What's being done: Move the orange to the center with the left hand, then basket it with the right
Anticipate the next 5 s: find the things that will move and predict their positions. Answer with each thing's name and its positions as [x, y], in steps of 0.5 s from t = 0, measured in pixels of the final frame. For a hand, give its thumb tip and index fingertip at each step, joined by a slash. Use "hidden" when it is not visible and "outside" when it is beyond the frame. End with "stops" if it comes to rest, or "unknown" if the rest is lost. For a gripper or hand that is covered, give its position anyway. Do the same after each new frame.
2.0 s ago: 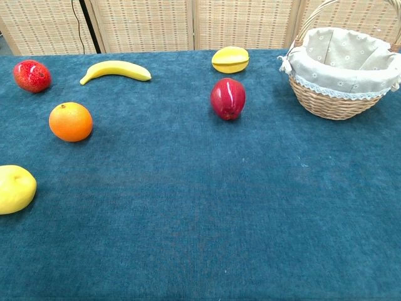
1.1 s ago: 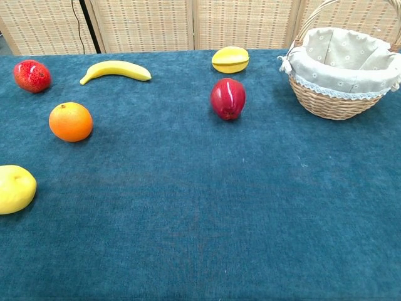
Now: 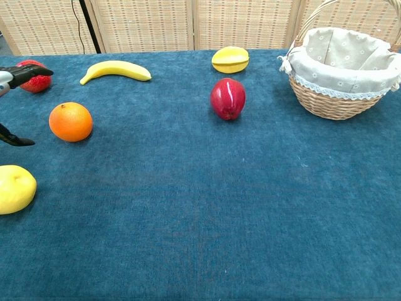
orange: [71, 122] [71, 122] [66, 126] [71, 117] [130, 115] [197, 138] [228, 150] [232, 149] [228, 160] stops
left hand: [34, 143]/[53, 73] [52, 150]/[72, 84] [63, 152]/[78, 106] [76, 142]/[87, 102] [130, 142]/[148, 98] [190, 164]/[212, 120] [220, 175]/[241, 132] [210, 168]/[244, 104] [111, 122]/[151, 42] outside outside

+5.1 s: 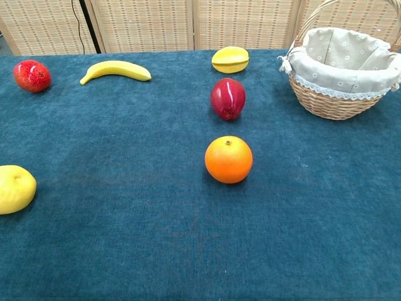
orange: [229, 159] [229, 159] [229, 159] [228, 160] [225, 162] [213, 168] [229, 172] [251, 131] [288, 60] [330, 20] [365, 17]
right hand: outside outside [374, 205]/[319, 116] [316, 198]/[270, 119] [267, 222]/[221, 141] [246, 232]/[202, 148] [241, 186]/[255, 160] [263, 145]/[283, 119] [300, 74]/[325, 44] [340, 32]/[361, 0] [375, 28]/[394, 0]

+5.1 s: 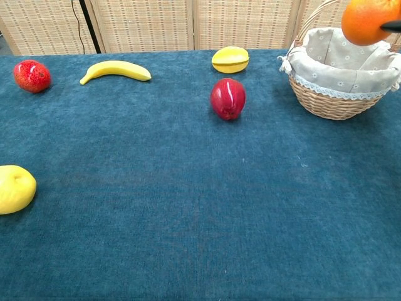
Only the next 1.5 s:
orange: [372, 16] [356, 47] [331, 72] [335, 75]
right hand: [382, 27]/[400, 0] [389, 38]/[400, 6] [395, 33]/[400, 0] outside

